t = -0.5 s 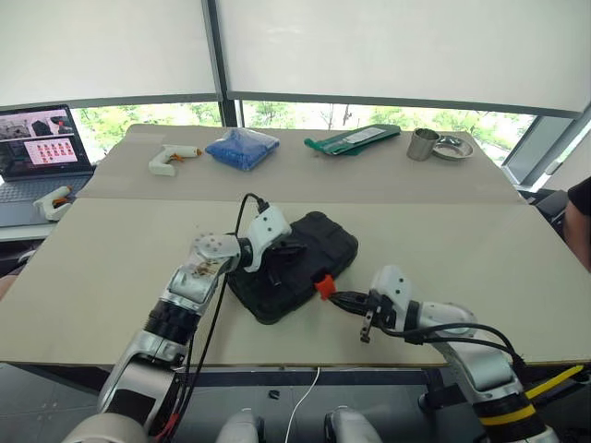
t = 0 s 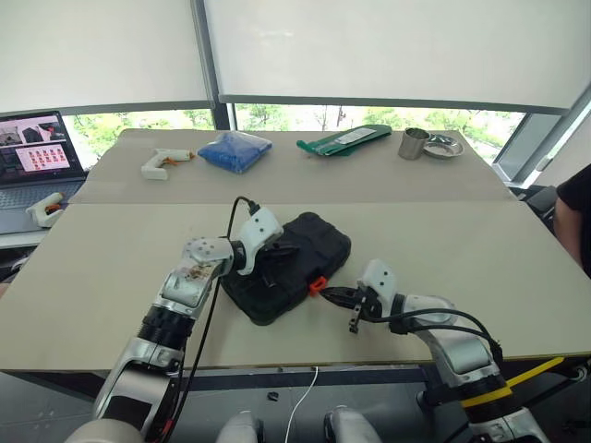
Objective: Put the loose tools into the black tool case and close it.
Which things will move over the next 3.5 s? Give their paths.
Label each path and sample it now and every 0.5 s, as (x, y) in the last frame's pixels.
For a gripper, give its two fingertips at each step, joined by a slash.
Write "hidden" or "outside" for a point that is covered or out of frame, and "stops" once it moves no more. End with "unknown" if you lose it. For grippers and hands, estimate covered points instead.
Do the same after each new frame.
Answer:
black tool case with orange latch: (285, 268) (283, 269) (282, 269) (274, 269) (267, 269) stops
left gripper: (297, 246)/(299, 249) (296, 249)/(298, 252) (294, 252)/(295, 255) (288, 253)/(290, 256) (283, 254)/(285, 257) (251, 251)/(259, 263) (201, 244)/(219, 272) (154, 262)/(179, 293)
right gripper: (320, 291)/(319, 293) (315, 283)/(314, 285) (317, 282)/(316, 285) (310, 285)/(309, 287) (303, 287)/(302, 289) (320, 283)/(316, 297) (354, 277)/(346, 310) (378, 274)/(368, 313)

